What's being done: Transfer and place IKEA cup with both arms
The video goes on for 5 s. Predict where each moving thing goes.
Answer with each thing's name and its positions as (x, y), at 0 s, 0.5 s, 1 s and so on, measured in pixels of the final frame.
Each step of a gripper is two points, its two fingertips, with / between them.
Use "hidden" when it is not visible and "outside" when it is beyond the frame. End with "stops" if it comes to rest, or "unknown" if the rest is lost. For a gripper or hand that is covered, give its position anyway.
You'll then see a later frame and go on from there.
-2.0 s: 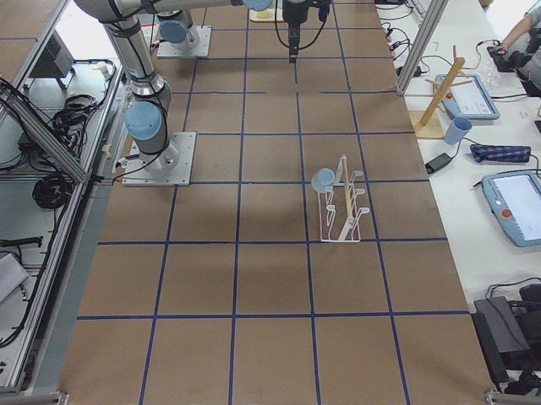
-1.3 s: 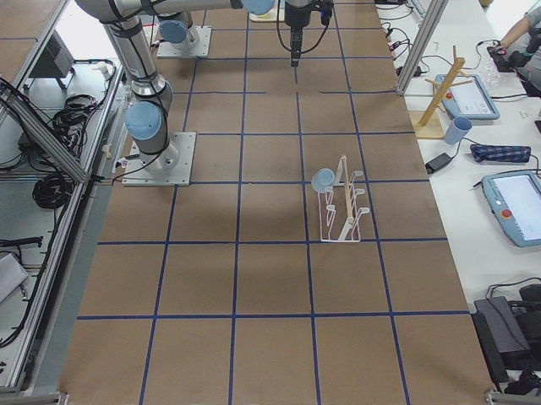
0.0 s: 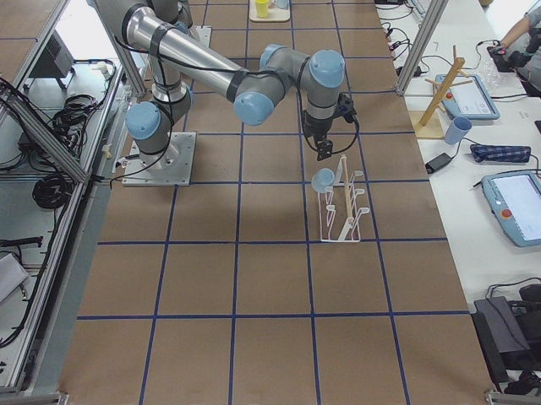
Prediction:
light blue cup: (323, 180) (323, 180) (323, 180) (323, 180) (323, 180) (323, 179) (323, 179) (323, 178) (320, 159) (317, 140) (314, 125)
robot's left gripper: outside outside outside outside outside outside outside (282, 1)/outside (287, 0)/outside stops
robot's right gripper: (309, 137)/(320, 159) (314, 159)/(331, 177) (317, 165)/(335, 182) (317, 166)/(335, 183) (316, 168)/(334, 185) (316, 169)/(334, 186) (318, 171)/(332, 185) (319, 171)/(332, 184) (318, 165)/(332, 177) (311, 142)/(325, 155) (309, 100)/(323, 114)

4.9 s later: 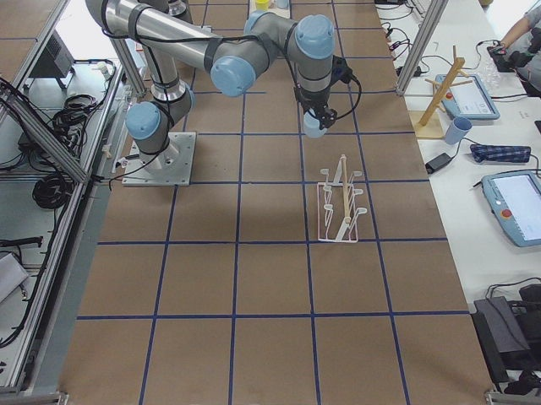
robot's right gripper: (308, 112)/(323, 126) (309, 52)/(322, 68) (293, 12)/(307, 27) outside/(290, 6) outside outside outside outside outside outside outside/(289, 2)

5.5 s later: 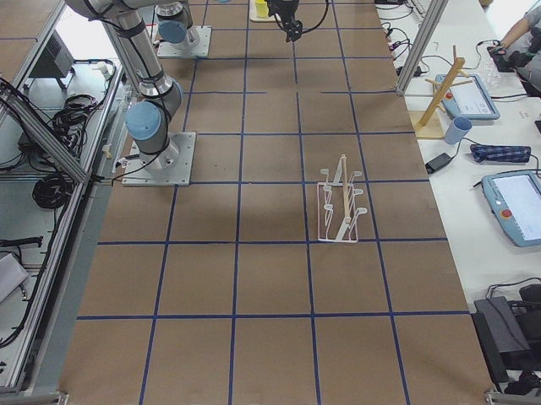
robot's left gripper: outside outside (309, 4)/(310, 4) (295, 8)/(295, 8) outside outside outside outside (282, 4)/(282, 4) (281, 4)/(280, 7) outside
robot's right gripper: (273, 15)/(289, 39) (290, 52)/(295, 75) (306, 55)/(307, 73) (303, 57)/(304, 73) (303, 56)/(304, 71) (308, 52)/(308, 68) stops

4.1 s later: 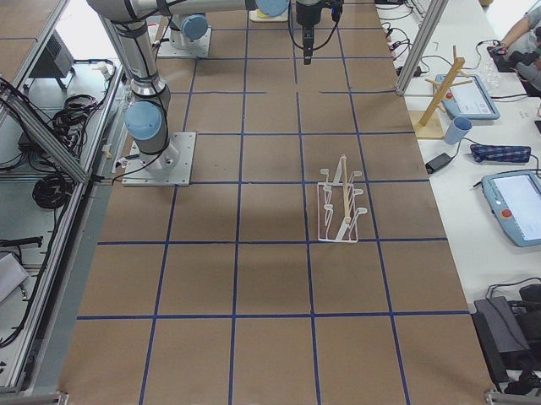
robot's left gripper: (282, 4)/(281, 4) (281, 3)/(279, 7) outside outside outside outside stops

